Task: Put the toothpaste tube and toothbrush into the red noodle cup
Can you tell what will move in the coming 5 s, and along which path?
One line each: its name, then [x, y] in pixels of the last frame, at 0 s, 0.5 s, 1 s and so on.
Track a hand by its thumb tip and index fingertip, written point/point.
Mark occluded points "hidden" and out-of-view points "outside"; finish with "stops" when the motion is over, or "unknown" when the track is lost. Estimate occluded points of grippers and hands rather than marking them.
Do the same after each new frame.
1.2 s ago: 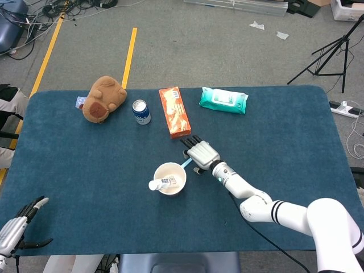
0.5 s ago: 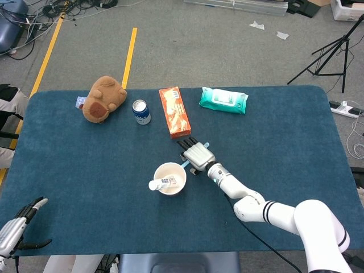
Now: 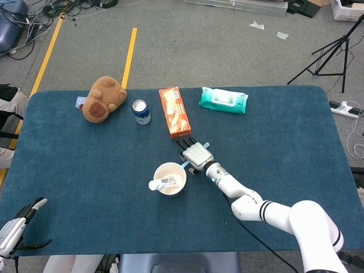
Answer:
right robot hand: [190, 169]/[183, 160] [189, 169]/[184, 162] [188, 168]/[185, 163] [187, 167]/[185, 164] [188, 167]/[187, 163] [192, 163]/[190, 159] [191, 162]/[190, 158] [189, 162]/[188, 158] [189, 162]/[189, 158] [189, 160]/[189, 156] [187, 155]/[188, 150]

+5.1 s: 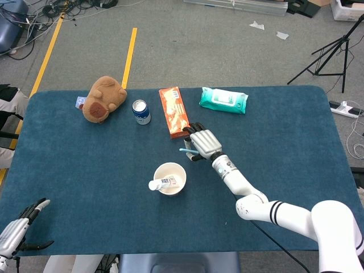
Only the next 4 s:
light blue toothbrush: [196, 152] [194, 146] [184, 144] [167, 159] [160, 168] [162, 173] [165, 173] stops
left robot hand: [54, 241]/[50, 201] [55, 240]/[51, 199] [56, 239]/[52, 198] [55, 239]/[52, 198] [54, 241]/[50, 200] [53, 241]/[49, 200] [54, 241]/[50, 200] [55, 238]/[51, 197] [57, 227]/[52, 185]
right robot hand: [187, 154]/[188, 149] [184, 147]/[187, 142] [173, 145]/[176, 139] [158, 161]/[159, 154] [151, 169]/[152, 163] [151, 174]/[152, 167] [164, 175]/[151, 162] [179, 169]/[168, 151] [233, 171]/[224, 148]

